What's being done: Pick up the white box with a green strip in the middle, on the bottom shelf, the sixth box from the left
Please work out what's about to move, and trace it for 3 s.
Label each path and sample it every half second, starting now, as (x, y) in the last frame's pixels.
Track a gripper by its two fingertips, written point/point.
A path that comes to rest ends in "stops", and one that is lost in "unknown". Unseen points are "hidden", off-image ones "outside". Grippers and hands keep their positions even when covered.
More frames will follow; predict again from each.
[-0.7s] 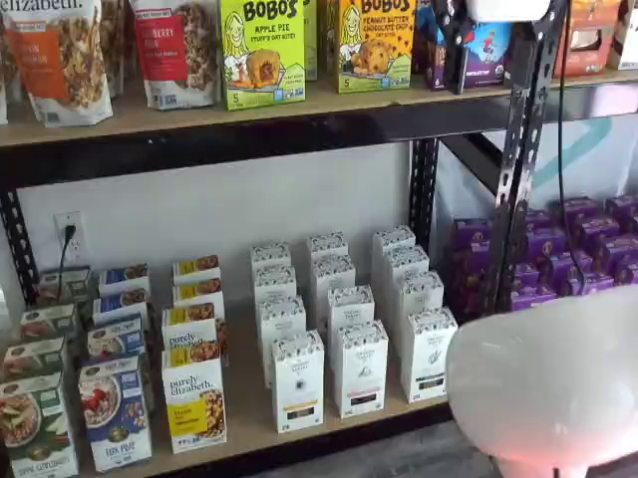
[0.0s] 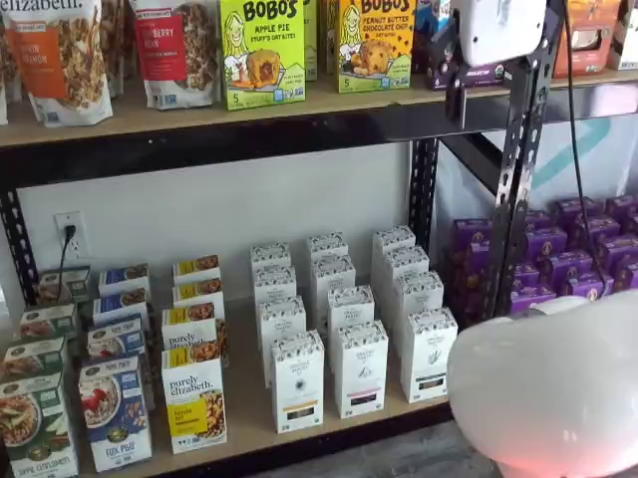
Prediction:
gripper: (457, 120)/(516, 104) (444, 174)/(498, 160) (433, 240)/(481, 227) (427, 291)/(470, 277) (424, 324)/(465, 312) (424, 345)/(464, 331) (425, 346)/(463, 333)

